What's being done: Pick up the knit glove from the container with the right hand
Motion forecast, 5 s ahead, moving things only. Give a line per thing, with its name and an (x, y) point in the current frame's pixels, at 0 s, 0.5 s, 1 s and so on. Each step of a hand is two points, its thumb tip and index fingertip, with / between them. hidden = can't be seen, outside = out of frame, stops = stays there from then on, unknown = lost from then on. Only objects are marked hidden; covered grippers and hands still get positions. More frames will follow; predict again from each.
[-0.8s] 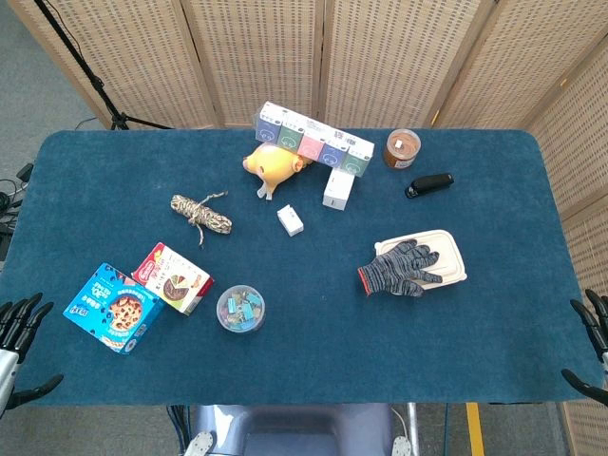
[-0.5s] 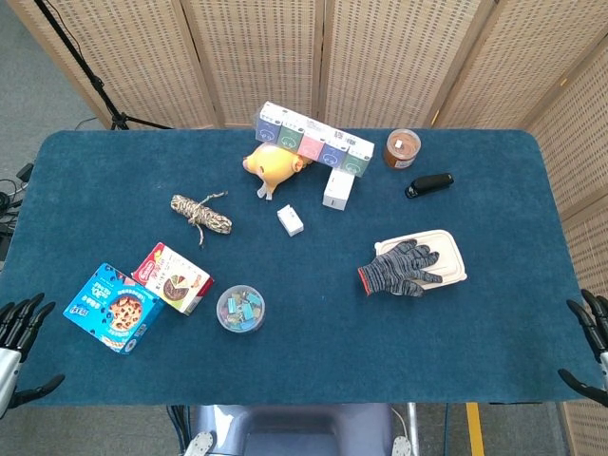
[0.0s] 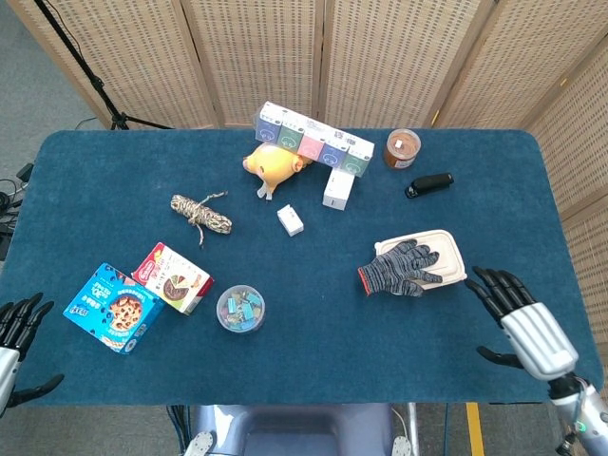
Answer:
gray knit glove with red cuff: (399, 270) (399, 270) (399, 270) (399, 270) (398, 268) (400, 266) (400, 267) (395, 271) (375, 280) (342, 287) (326, 287)
left robot hand: (63, 376)/(52, 303) (63, 380)/(54, 306) (60, 378)/(49, 304) (57, 377)/(46, 302) (55, 376)/(43, 301) (55, 376)/(43, 301) (55, 376)/(43, 301) (55, 376)/(43, 301) (84, 364)/(87, 290) (145, 359)/(178, 289) (190, 367)/(237, 300)
right robot hand: (478, 350)/(465, 281) (410, 314)/(383, 252) (391, 304)/(366, 245) (389, 297)/(366, 245) (387, 290)/(369, 249) (388, 287)/(372, 251) (389, 286)/(373, 253) (386, 284)/(371, 254) (367, 289)/(351, 264) (335, 294)/(322, 271) (318, 294)/(307, 270)

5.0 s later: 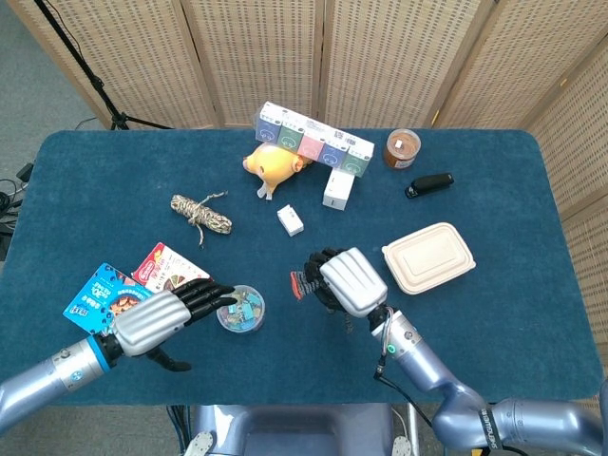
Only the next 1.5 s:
gray knit glove with red cuff: (326, 287) (313, 296) (308, 300) (308, 298)
left robot hand: (190, 367)/(237, 300) (211, 364)/(256, 304) (225, 368)/(269, 307) (228, 366)/(272, 300)
right robot hand: (318, 294)/(307, 270) (306, 302)/(297, 279) (299, 307)/(290, 283) (301, 304)/(292, 281)

